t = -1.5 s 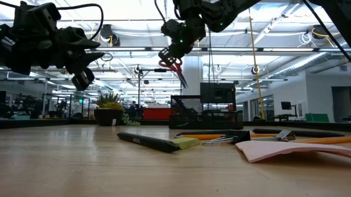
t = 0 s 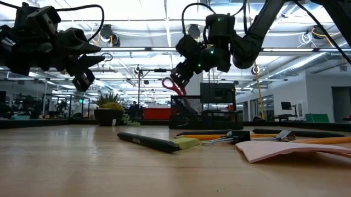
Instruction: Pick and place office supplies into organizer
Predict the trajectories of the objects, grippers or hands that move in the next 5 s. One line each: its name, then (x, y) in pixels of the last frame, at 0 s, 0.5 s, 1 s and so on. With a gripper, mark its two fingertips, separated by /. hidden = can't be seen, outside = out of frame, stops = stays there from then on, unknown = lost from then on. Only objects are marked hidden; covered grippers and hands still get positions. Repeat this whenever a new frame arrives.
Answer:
robot's left gripper: (105, 58)/(101, 50) (104, 59)/(101, 51) (104, 60)/(101, 52) (104, 60)/(101, 52) (105, 65)/(102, 57) (106, 67)/(103, 60) (106, 72)/(104, 65) stops
robot's right gripper: (177, 69)/(182, 64) (180, 80)/(186, 73) (182, 81)/(187, 72) (184, 75)/(189, 66) (188, 80)/(195, 72) (200, 56)/(207, 55) (229, 77)/(232, 83) (250, 115)/(254, 116) (257, 133)/(261, 132) (259, 136)/(262, 135) (261, 136)/(261, 136)

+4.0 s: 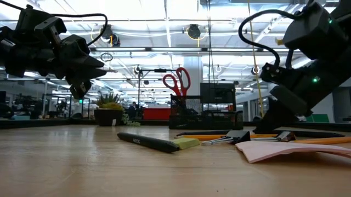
black pen: (298, 133) (298, 133) (297, 133) (281, 126) (251, 104) (230, 83) (217, 71) (205, 74) (194, 76) (188, 80) (185, 84)
robot's right gripper: (257, 133)/(261, 132) (259, 136)/(262, 135) (261, 136)/(261, 136) (241, 122)/(242, 122) (216, 92)/(217, 92) (206, 68)/(207, 68) (200, 50)/(201, 51) (181, 52)/(182, 53) (183, 60)/(184, 61) (181, 60)/(182, 61) (180, 61)/(182, 62)

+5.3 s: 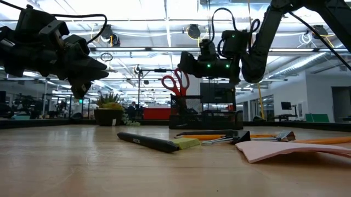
black pen: (183, 86) (182, 101) (182, 107) stops
black binder clip: (276, 137) (276, 137) (276, 137) (276, 137) (276, 137) (279, 136) (281, 134) (279, 134) (252, 120) (215, 106) (187, 97)
robot's left gripper: (109, 74)/(107, 68) (106, 83)/(104, 77) (107, 85)/(106, 79) (108, 86)/(107, 81) stops
robot's right gripper: (179, 64)/(181, 65) (185, 43)/(186, 44) (206, 61)/(206, 63) (258, 80)/(253, 86) (278, 131)/(274, 130) (280, 135)/(275, 132) (288, 144)/(279, 138) (285, 144)/(280, 140) (256, 123)/(254, 120) (208, 101)/(210, 100) (188, 99)/(191, 100)

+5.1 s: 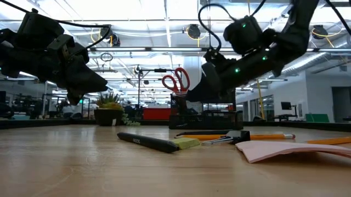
black binder clip: (184, 96) (186, 99) (186, 122) stops
black binder clip: (228, 138) (228, 138) (228, 138) (228, 138) (228, 138) (228, 138) (228, 138) (227, 138) (218, 134) (196, 115) (191, 108)
robot's right gripper: (186, 98)/(190, 99) (188, 99)/(192, 102) (184, 93)/(191, 99) (181, 93)/(186, 99) (211, 100)/(202, 110) (239, 119)/(223, 124) (242, 124)/(225, 124) (239, 139)/(223, 138) (232, 143)/(222, 142) (196, 114)/(194, 114) (178, 92)/(182, 92)

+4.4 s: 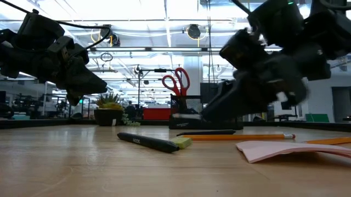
black binder clip: (197, 116) (192, 109) (187, 102) (186, 112) (186, 120) stops
robot's right gripper: (203, 118)/(198, 118) (179, 94)/(181, 95) (186, 97)/(192, 98) (184, 99)/(191, 101) (177, 93)/(182, 99) (185, 99)/(181, 104) (206, 130)/(200, 132) (223, 105)/(219, 107) (232, 119)/(228, 119) (233, 118)/(229, 118) (231, 133)/(225, 132)

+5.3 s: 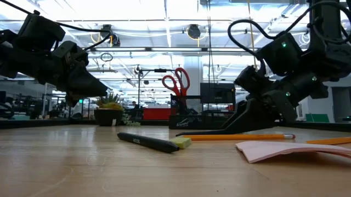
black pen: (205, 133) (199, 132) (195, 132) (198, 132) (198, 132) (198, 132) (197, 132) (195, 132) (202, 130) (200, 98) (200, 81)
robot's right gripper: (229, 138)/(224, 137) (231, 141)/(230, 141) (226, 131)/(226, 131) (224, 117)/(222, 119) (223, 136)/(221, 134) (219, 141)/(218, 139) (220, 160)/(220, 157) (218, 154)/(218, 153) (212, 131)/(212, 130) (208, 98)/(208, 97) (210, 81)/(210, 80)

